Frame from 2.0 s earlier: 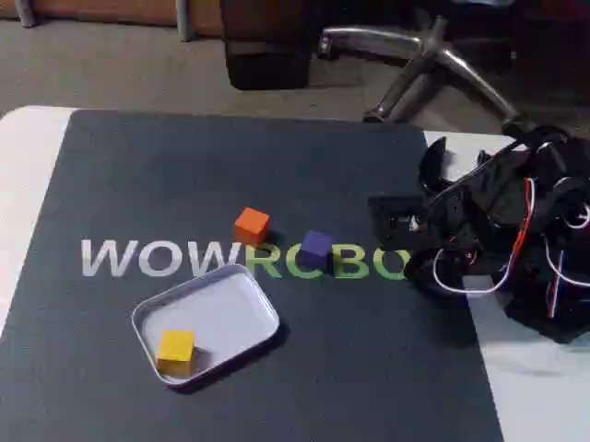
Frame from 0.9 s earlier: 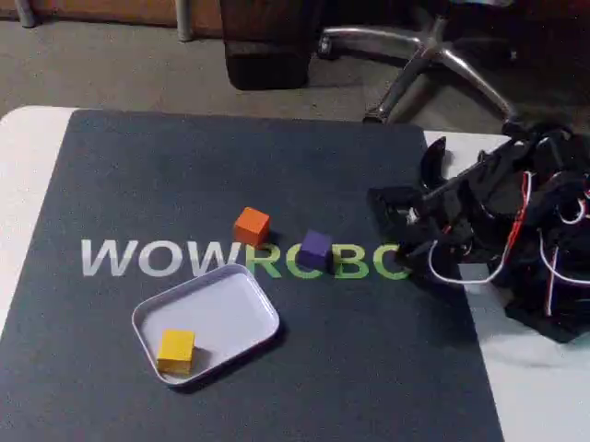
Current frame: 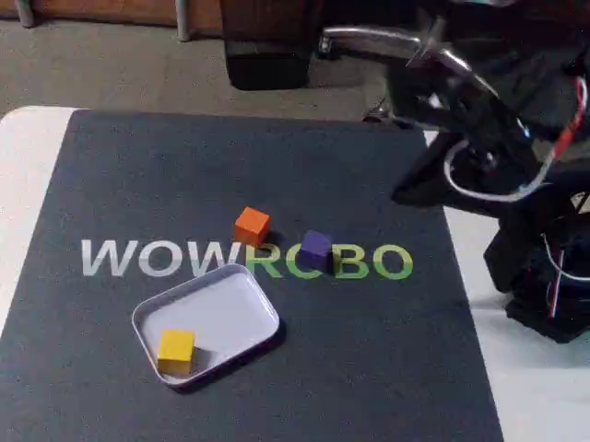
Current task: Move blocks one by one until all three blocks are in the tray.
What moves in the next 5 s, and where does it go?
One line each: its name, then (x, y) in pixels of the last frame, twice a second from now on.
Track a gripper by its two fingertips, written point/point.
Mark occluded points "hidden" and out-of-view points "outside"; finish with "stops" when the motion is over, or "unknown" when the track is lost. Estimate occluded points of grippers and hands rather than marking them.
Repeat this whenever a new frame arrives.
purple block: (314, 250) (314, 250) (314, 250) (314, 250) (314, 251) (314, 251) (313, 251) (308, 254) (304, 253) (301, 254) (298, 253)
gripper: (398, 203)/(398, 203) (336, 221)/(336, 221) (324, 220)/(323, 226) (333, 229)/(334, 247) (331, 230)/(330, 258) (326, 226)/(323, 258) (325, 227)/(319, 257) (324, 238)/(321, 271) (321, 239)/(316, 271) (297, 235)/(288, 267) (298, 236)/(290, 267)

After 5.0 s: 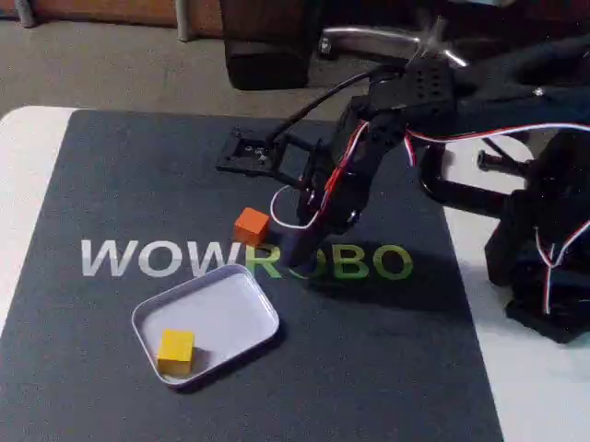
purple block: (298, 253) (301, 252) (301, 251) (288, 258) (275, 265) (260, 275) (241, 299) (232, 311) stops
gripper: (298, 236)/(290, 267) (300, 236)/(295, 260) (301, 236)/(296, 258) (301, 236)/(297, 256) (293, 234)/(289, 255) (258, 262)/(259, 286) (240, 282)/(241, 306) (238, 281)/(240, 316) (246, 232)/(240, 263) (274, 200)/(263, 228) (265, 196)/(250, 221)

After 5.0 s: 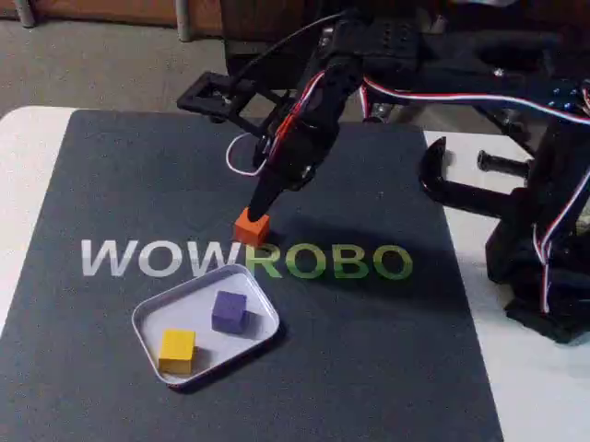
orange block: (252, 227) (252, 227) (252, 227) (252, 227) (252, 227) (246, 223) (241, 220) (236, 217) (227, 236) (217, 260) (198, 281)
gripper: (265, 196)/(250, 221) (261, 202)/(246, 227) (260, 200)/(246, 229) (263, 215)/(250, 244) (258, 218)/(244, 247) (254, 218)/(241, 245) (254, 217)/(246, 233) (233, 210)/(224, 227) (222, 229)/(216, 249) (213, 250)/(210, 271) (190, 282)/(186, 303)

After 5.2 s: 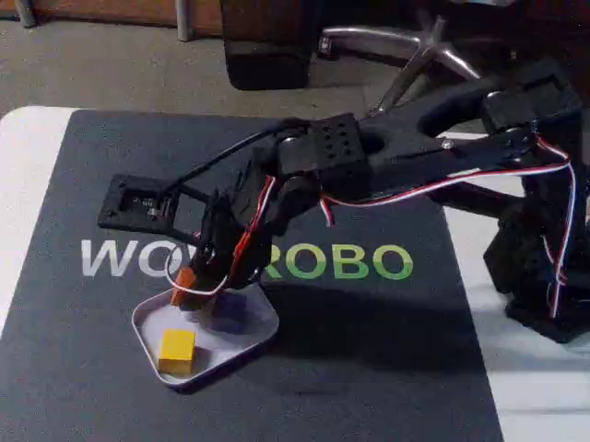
orange block: (190, 288) (190, 285) (197, 300) stops
gripper: (183, 283)/(180, 303) (182, 278)/(179, 304) (186, 265)/(184, 308) (246, 210)/(248, 235) (290, 201)/(290, 201) (327, 223)/(327, 223) (351, 256)/(351, 256) (388, 274)/(388, 274) (408, 272)/(408, 272) stops

